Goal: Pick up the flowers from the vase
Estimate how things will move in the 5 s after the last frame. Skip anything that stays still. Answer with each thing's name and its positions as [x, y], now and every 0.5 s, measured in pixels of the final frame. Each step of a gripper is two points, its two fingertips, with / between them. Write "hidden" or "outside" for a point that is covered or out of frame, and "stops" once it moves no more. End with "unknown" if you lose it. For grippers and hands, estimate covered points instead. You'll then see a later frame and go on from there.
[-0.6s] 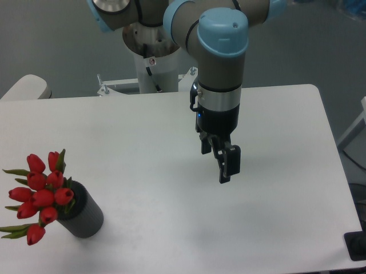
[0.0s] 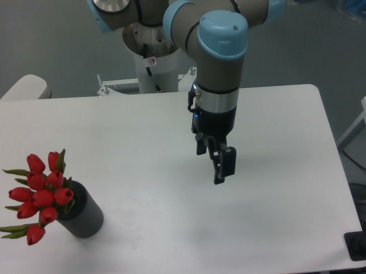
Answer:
gripper: [220, 181]/[203, 154] [207, 177]/[182, 154] [171, 178]/[142, 158] [119, 174]/[93, 150] [100, 178]/[74, 151] [91, 193]/[68, 164] [86, 204]/[63, 174] [80, 208]/[58, 178] [69, 210]/[49, 179] [65, 213]/[45, 182] [59, 210]/[46, 190]

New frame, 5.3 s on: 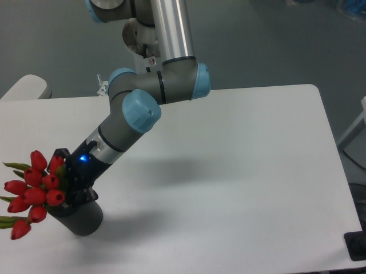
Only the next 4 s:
red tulip bouquet: [37, 195] [36, 196] [34, 188] [29, 180] [32, 174] [75, 182] [148, 197] [170, 199] [185, 200]
gripper: [57, 209]/[46, 191] [55, 209]/[46, 193] [52, 200]/[42, 187] [41, 197]/[29, 183] [35, 191]/[21, 178] [73, 195]/[59, 184] [146, 213]/[131, 204] [171, 218]/[157, 210] [181, 213]/[168, 204]

